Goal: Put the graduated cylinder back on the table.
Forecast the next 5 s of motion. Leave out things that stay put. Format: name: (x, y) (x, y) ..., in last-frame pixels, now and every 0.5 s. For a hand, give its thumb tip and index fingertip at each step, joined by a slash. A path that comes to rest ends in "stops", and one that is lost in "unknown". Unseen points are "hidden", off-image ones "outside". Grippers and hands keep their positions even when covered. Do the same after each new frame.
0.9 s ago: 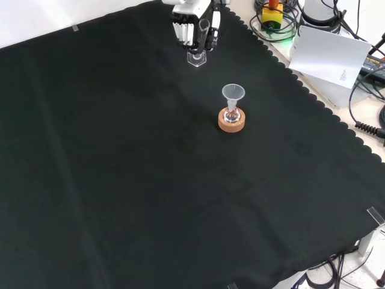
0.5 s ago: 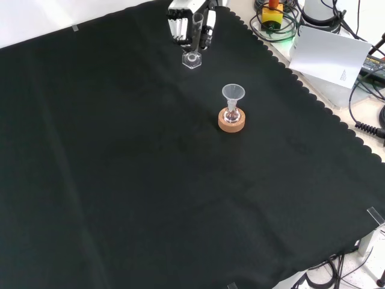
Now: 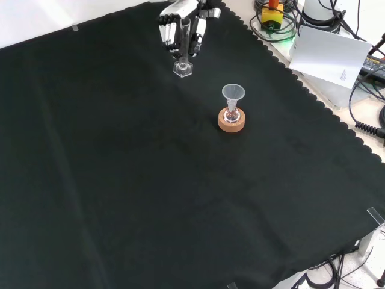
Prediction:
clear graduated cylinder: (184, 47) (171, 54) (153, 68) (147, 75) (146, 80) (147, 85) (147, 87) (148, 87) (149, 87) (149, 84) (147, 84)
five-fingered robot hand: (192, 55)/(179, 56) (179, 63)/(165, 65) (160, 77)/(147, 77) (154, 84)/(140, 85) (154, 88)/(140, 89) (154, 92)/(141, 93) (154, 94)/(142, 95) (155, 95)/(143, 95) (156, 95)/(144, 95) (156, 91)/(143, 91) (155, 91)/(141, 91)

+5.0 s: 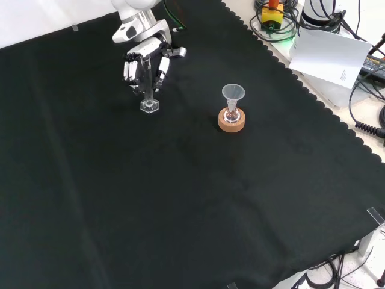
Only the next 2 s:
five-fingered robot hand: (155, 91)/(141, 91) (153, 87)/(134, 88) (152, 84)/(126, 85) (150, 71)/(120, 70) (150, 51)/(116, 46)

